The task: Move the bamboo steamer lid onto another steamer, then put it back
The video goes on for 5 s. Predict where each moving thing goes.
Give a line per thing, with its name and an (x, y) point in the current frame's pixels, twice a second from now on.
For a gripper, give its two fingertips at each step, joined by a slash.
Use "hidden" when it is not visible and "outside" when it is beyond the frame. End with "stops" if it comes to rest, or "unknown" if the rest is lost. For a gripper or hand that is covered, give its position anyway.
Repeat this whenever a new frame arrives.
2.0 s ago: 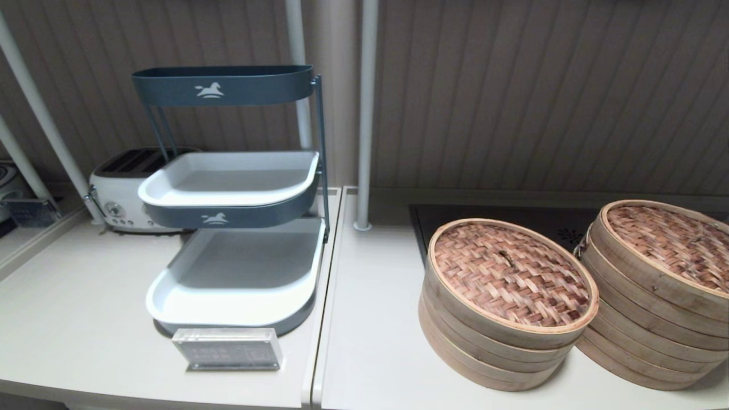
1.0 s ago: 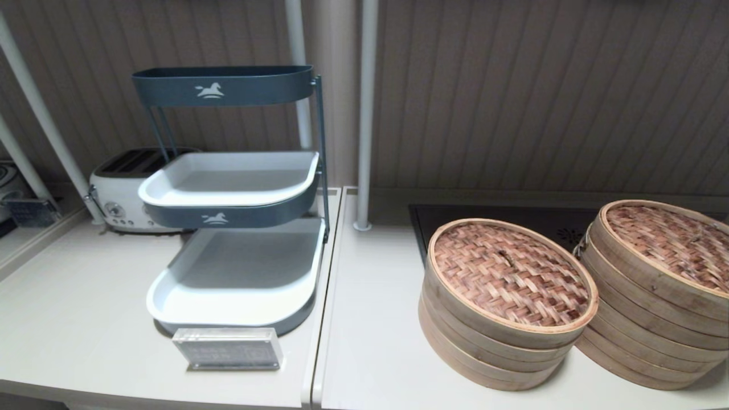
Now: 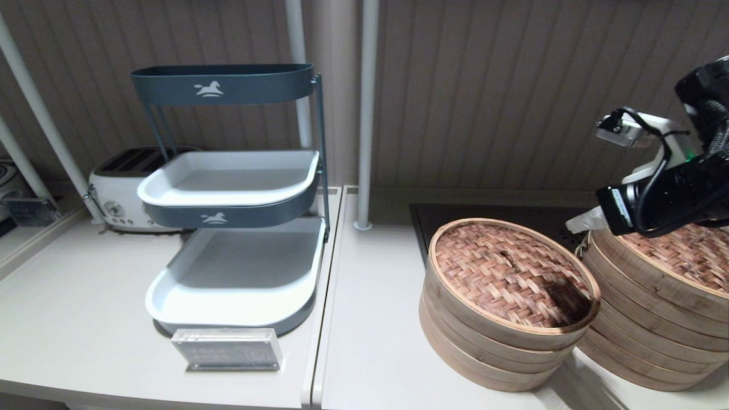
robot's right gripper: (568, 228)/(570, 228) (530, 256)/(550, 251) (505, 255)/(542, 246) (495, 261)/(537, 249) (498, 258)/(530, 248) (513, 255)/(515, 254) (502, 242)/(504, 241) (506, 237)/(508, 236) (490, 252)/(518, 242) (486, 259)/(519, 247) (504, 257)/(505, 256)

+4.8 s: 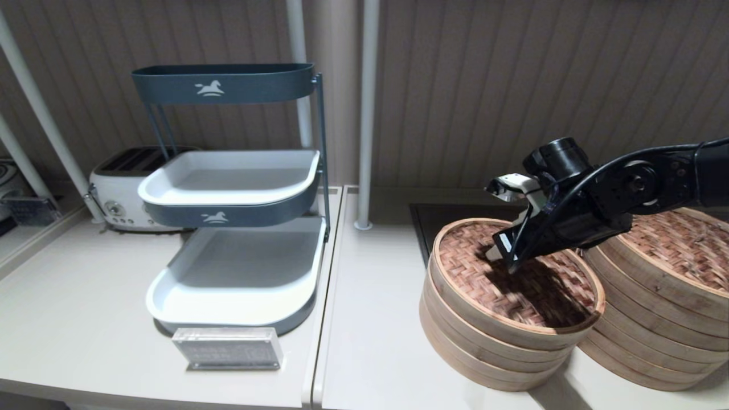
woven bamboo steamer lid: (517, 282) (517, 282) (517, 282) (517, 282) (517, 282) (517, 282) (517, 282) (517, 282) (516, 279) (517, 266) (524, 243)
robot's right gripper: (495, 258)/(510, 252) (502, 256)/(504, 255) (502, 233)/(503, 232) (506, 240)/(508, 240) (500, 255)/(525, 246) (493, 265)/(532, 251) (491, 263)/(536, 247) (513, 258)/(515, 258) (511, 254)/(513, 253) (511, 235)/(513, 235) (517, 209)/(519, 209)

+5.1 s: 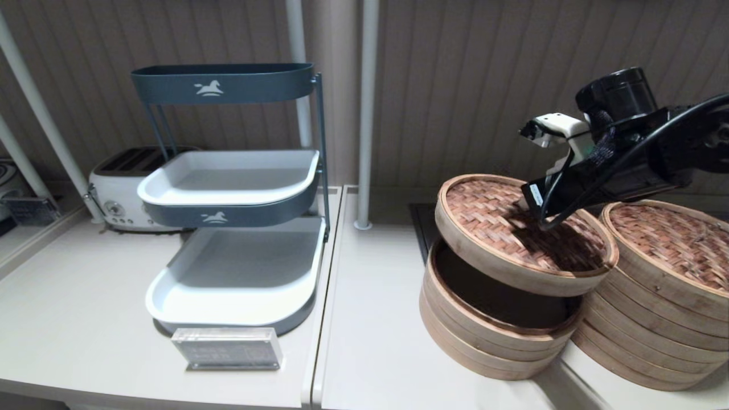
woven bamboo steamer lid: (526, 235) (547, 195) (562, 186) (592, 188) (623, 191) (651, 196) (668, 205) (682, 216) (692, 222) (705, 226) (713, 232)
robot's right gripper: (523, 201)/(525, 200) (540, 158)/(542, 157) (560, 151)/(562, 150) (601, 148)/(604, 147) (630, 151)/(633, 150) (651, 161)/(654, 161) (665, 173)/(668, 172) (677, 181)/(680, 181) (687, 188)/(690, 188) (704, 192)/(707, 191) (715, 201)/(718, 201)

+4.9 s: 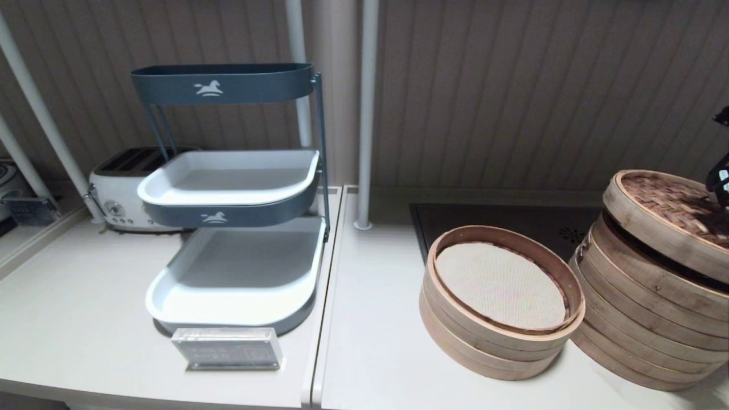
robot's right gripper: (713, 198)/(716, 197) (714, 204)/(717, 204) (710, 209)/(713, 208) (708, 211)/(711, 211) (690, 209)/outside (680, 189)/outside (702, 171)/outside (702, 169)/(705, 169) (706, 157)/(709, 157) (697, 156)/(699, 156) (687, 169)/(717, 170)

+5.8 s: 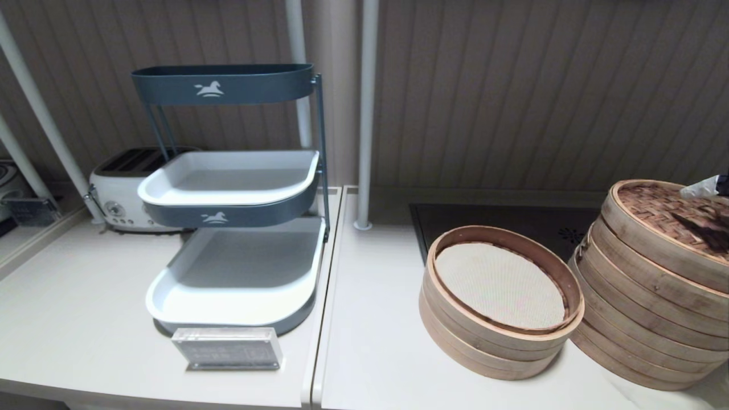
woven bamboo steamer lid: (711, 239) (711, 239) (711, 239) (711, 239) (711, 239) (712, 240) (714, 239) (714, 235) (714, 232) (706, 227) (680, 223)
robot's right gripper: (676, 194)/outside (668, 200)/(728, 206) (668, 202)/outside (672, 203)/outside (693, 211)/(705, 212) (700, 213)/(703, 213) (707, 204)/(710, 204) (708, 194)/(711, 195) (705, 194)/(708, 194) (692, 190)/(694, 190) (663, 186)/(666, 186)

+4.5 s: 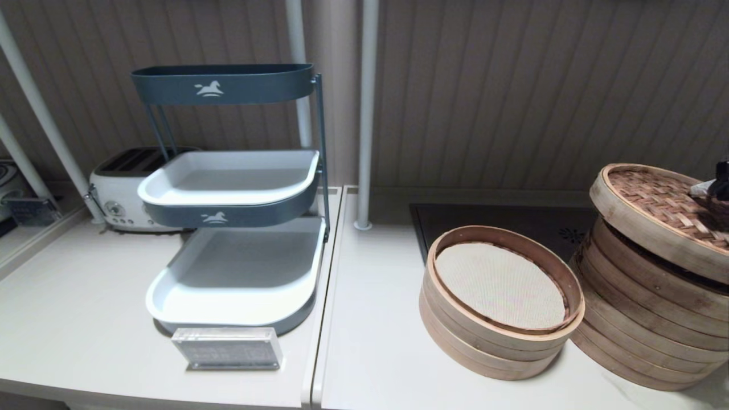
woven bamboo steamer lid: (705, 227) (678, 223) (649, 216) (615, 213) (581, 210) (547, 219) (532, 232) (521, 243) (516, 253) (514, 262) (513, 266)
robot's right gripper: (690, 190)/(693, 190) (661, 186)/(664, 186) (631, 178)/(634, 178) (598, 169)/(601, 169) (564, 172)/(566, 171) (534, 182)/(536, 181) (518, 197)/(520, 196) (508, 210)/(510, 209) (505, 222)/(507, 221) (503, 229)/(505, 228) (499, 236)/(501, 235)

